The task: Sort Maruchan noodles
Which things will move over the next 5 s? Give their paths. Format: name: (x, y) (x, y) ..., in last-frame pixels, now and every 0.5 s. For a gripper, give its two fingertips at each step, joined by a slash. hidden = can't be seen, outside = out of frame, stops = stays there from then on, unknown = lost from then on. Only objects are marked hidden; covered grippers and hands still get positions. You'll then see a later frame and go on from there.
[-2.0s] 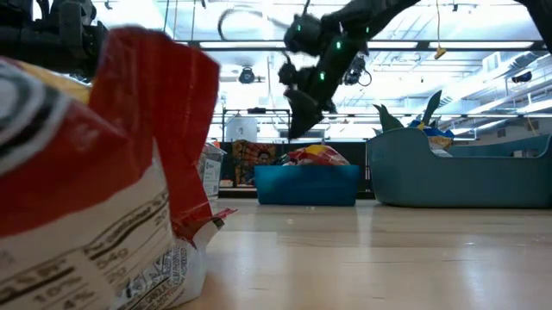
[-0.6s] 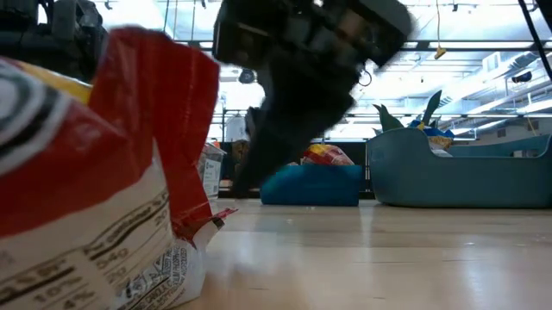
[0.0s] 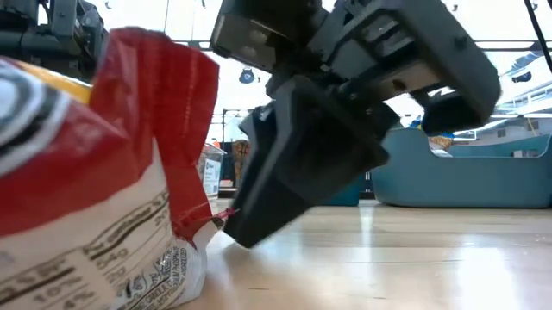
red Maruchan noodle packet: (82, 181) (91, 185) (155, 160) (219, 136) (265, 119) (294, 141) (304, 156) stops
robot's left gripper: (162, 85)/(160, 76) (162, 86)/(160, 77) (162, 86)/(160, 77) (162, 86)/(160, 77) (162, 86)/(160, 77) (161, 89)/(159, 80) (161, 89)/(159, 81) (161, 88)/(159, 80) (161, 89)/(159, 80) (161, 90)/(159, 81) (159, 71)/(154, 60)
robot's right gripper: (251, 240)/(237, 233) (221, 218)/(209, 211) (213, 209)/(212, 209) (219, 78)/(219, 78) (267, 53)/(267, 53) (316, 118)/(316, 118) (316, 125)/(317, 125) (300, 100)/(304, 100) (283, 156)/(287, 156) (275, 107)/(280, 107) (324, 60)/(327, 64)

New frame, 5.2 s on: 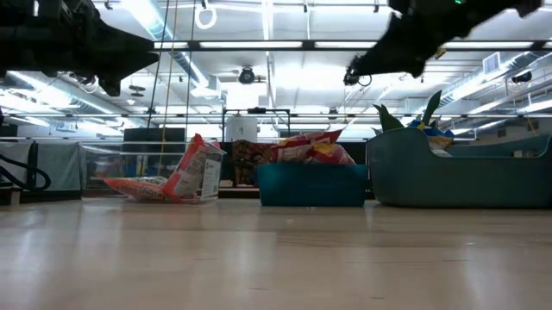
robot's left gripper: (160, 72)/(156, 62) (159, 71)/(156, 60) (158, 87)/(156, 76) stops
robot's right gripper: (351, 68)/(353, 73) (393, 67)/(391, 72) (417, 55)/(414, 59) (425, 52)/(422, 56) (432, 50)/(428, 53) stops

